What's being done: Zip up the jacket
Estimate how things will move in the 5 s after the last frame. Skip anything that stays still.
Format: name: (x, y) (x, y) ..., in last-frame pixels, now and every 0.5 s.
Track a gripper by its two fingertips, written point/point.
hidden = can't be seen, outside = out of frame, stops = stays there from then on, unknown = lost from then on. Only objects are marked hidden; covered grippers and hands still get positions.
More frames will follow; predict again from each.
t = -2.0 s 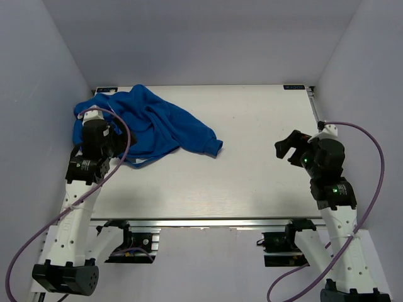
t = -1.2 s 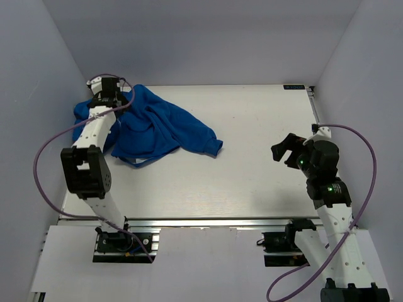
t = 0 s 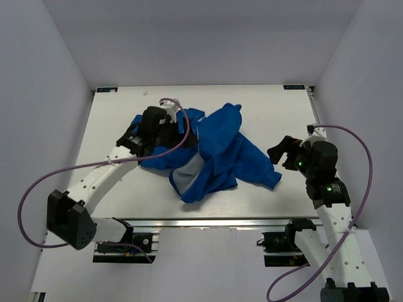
blue zip jacket with white lining: (207, 152) (207, 156) (207, 157) (207, 166) (203, 174) (202, 175) (202, 176) (206, 169) (212, 144) (222, 134) (213, 140)
robot's left gripper: (179, 139)/(197, 140) (156, 146)/(177, 142) (170, 161)/(181, 159) (147, 164)/(147, 164) (123, 165)/(137, 150) (165, 126)/(182, 124) (173, 139)/(188, 139) (184, 140)/(184, 140) (172, 92)/(173, 93) (135, 73)/(135, 74) (124, 52)/(124, 52)
robot's right gripper: (269, 150)/(287, 154) (248, 144)/(265, 145) (234, 131)/(236, 131) (276, 152)/(276, 152) (275, 158)/(294, 165) (239, 134)/(258, 132) (230, 142)/(248, 142) (239, 151)/(239, 151) (257, 92)/(257, 92) (311, 54)/(311, 54) (320, 29)/(320, 29)

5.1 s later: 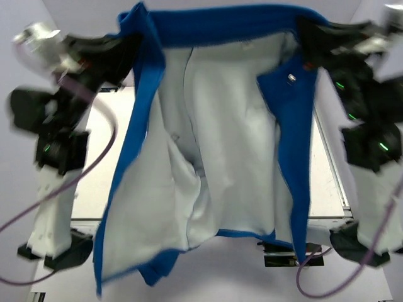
blue zip jacket with white lining: (208, 142) (201, 125) (204, 133) (204, 135) (201, 134) (197, 134) (195, 134) (193, 135) (192, 135) (198, 136) (205, 136)
robot's left gripper: (138, 28)/(138, 28) (158, 68)/(177, 66) (144, 93)/(165, 90) (143, 174)/(160, 165) (132, 174)/(145, 160) (115, 157)/(127, 142) (109, 140)/(123, 125) (114, 148)/(128, 133) (113, 155)/(127, 140) (127, 156)/(140, 142) (129, 162)/(142, 149)
robot's right gripper: (298, 14)/(298, 14) (219, 67)/(234, 66) (240, 100)/(260, 101) (271, 165)/(288, 175) (272, 169)/(288, 180) (274, 169)/(281, 173) (288, 150)/(288, 150) (207, 150)/(207, 150) (196, 172)/(213, 164) (244, 190)/(255, 189) (305, 171)/(305, 171)

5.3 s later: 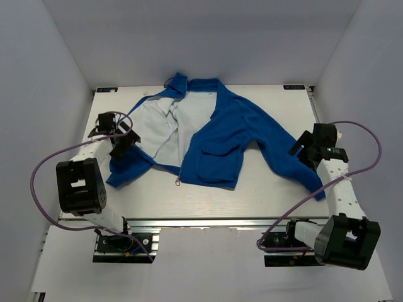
robot's left gripper: (125, 156)/(138, 142) (102, 140)/(115, 127) (111, 132)/(118, 126) (119, 114)/(119, 114) (179, 138)/(179, 138) (190, 172)/(190, 172) (180, 154)/(180, 154) (193, 159)/(193, 159) (188, 140)/(188, 140) (185, 141)/(185, 141) (183, 141)/(183, 141)
robot's right gripper: (293, 154)/(310, 166) (256, 148)/(273, 152) (256, 149)/(275, 152) (254, 158)/(272, 160) (225, 177)/(242, 175) (238, 180)/(238, 180) (263, 172)/(263, 172) (248, 168)/(266, 170) (203, 180)/(214, 167) (176, 169)/(176, 168) (160, 183)/(161, 182)

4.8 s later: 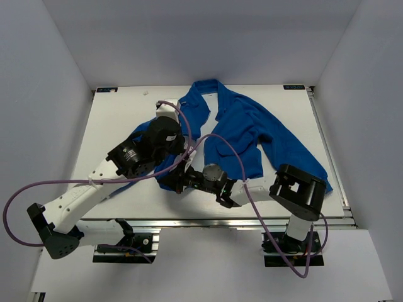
robot's left gripper: (183, 138)/(183, 138) (188, 163)/(188, 163) (201, 189)/(209, 193) (186, 172)/(206, 174) (171, 161)/(189, 158) (175, 142)/(193, 139) (162, 145)/(181, 141) (158, 162)/(176, 157) stops
robot's right gripper: (158, 179)/(158, 179) (182, 194)/(192, 184) (230, 175)/(248, 178) (231, 171)/(250, 173) (232, 166)/(250, 169) (236, 155)/(254, 157) (212, 174)/(228, 168) (211, 180)/(226, 175) (212, 177)/(227, 173) (212, 175)/(224, 172) (214, 172)/(220, 171)

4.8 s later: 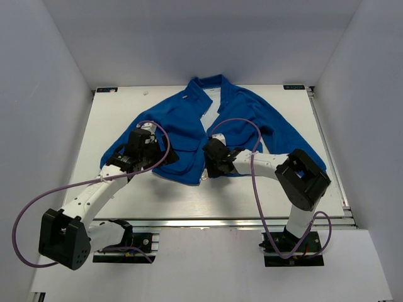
robot's left gripper: (160, 162)/(178, 158) (161, 162)/(179, 159) (187, 156)/(198, 159) (207, 152)/(215, 155) (222, 152)/(225, 153) (227, 152)/(227, 152) (229, 154)/(229, 154) stops
robot's right gripper: (211, 173)/(223, 170) (218, 173)/(218, 173) (217, 152)/(217, 152) (220, 158)/(220, 158) (222, 159)/(222, 159) (223, 164)/(227, 163) (220, 167)/(228, 165) (221, 163)/(224, 162) (221, 164)/(222, 163) (222, 167)/(223, 166) (221, 169)/(222, 168)

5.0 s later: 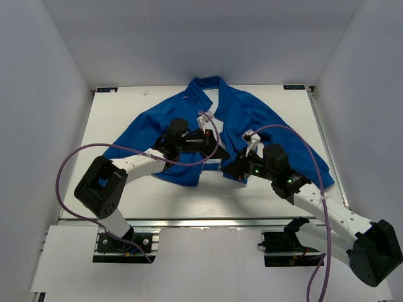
robot's left gripper: (230, 156)/(230, 156) (228, 155)/(232, 157) (219, 153)/(226, 158) (223, 158)/(230, 164) (221, 166)/(230, 174) (193, 170)/(211, 174) (180, 179)/(198, 182) (178, 182)/(193, 185) (180, 182)/(192, 184) (191, 182)/(191, 182) (202, 168)/(202, 168)
robot's right gripper: (221, 169)/(222, 168) (223, 168)/(223, 168) (226, 163)/(226, 163) (225, 163)/(225, 163) (227, 163)/(227, 163) (233, 158)/(233, 158) (236, 161)/(236, 161) (236, 162)/(236, 162) (236, 162)/(236, 162) (237, 164)/(237, 164) (235, 170)/(235, 170)

